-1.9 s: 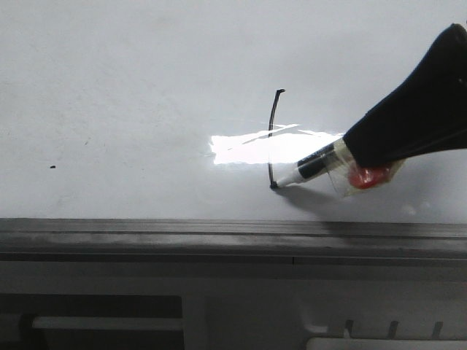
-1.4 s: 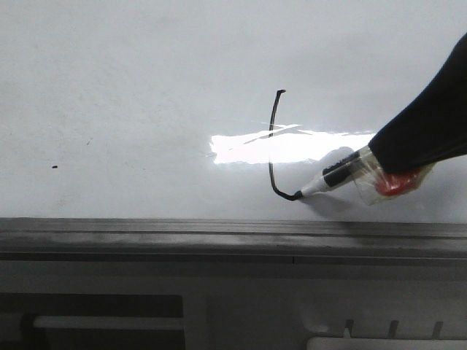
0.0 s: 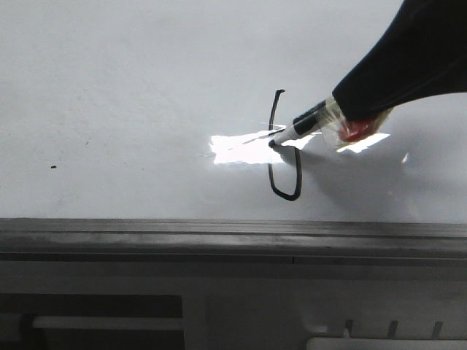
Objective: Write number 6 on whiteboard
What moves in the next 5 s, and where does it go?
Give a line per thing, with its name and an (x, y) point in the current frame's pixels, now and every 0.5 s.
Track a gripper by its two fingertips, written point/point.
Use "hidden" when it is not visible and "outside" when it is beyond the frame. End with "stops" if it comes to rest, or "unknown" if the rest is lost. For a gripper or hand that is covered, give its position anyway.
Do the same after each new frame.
whiteboard marker with taped red magnet: (321, 114) (310, 108) (280, 86) (266, 82) (266, 86) (259, 79) (222, 45) (190, 66) (207, 92) (210, 94) (198, 68)
left gripper: outside outside (143, 73)/(155, 17) (202, 112)/(204, 49) (247, 136)/(234, 73) (278, 143)/(253, 81) (254, 79)/(226, 52) (237, 33)/(212, 99) (277, 52)/(227, 130) (285, 57)/(229, 133) (272, 46)/(216, 111)
right gripper: (341, 106)/(347, 99) (334, 97)/(342, 88) (315, 67)/(327, 56) (304, 61)/(318, 47) (304, 67)/(318, 50) (304, 71)/(318, 52) outside outside outside outside outside

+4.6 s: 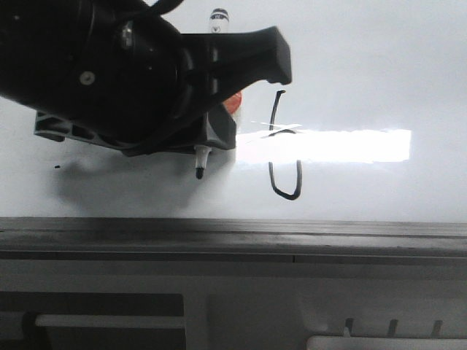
whiteboard marker with taped red magnet: (209, 93) (197, 67) (195, 68) (195, 73) (197, 81) stops
left gripper: (285, 57)/(229, 133) (271, 45)/(216, 111) (270, 44)/(215, 110) (272, 51)/(221, 111) (278, 53)/(237, 108) (212, 9)/(200, 76) outside outside (166, 36)/(128, 45) outside outside

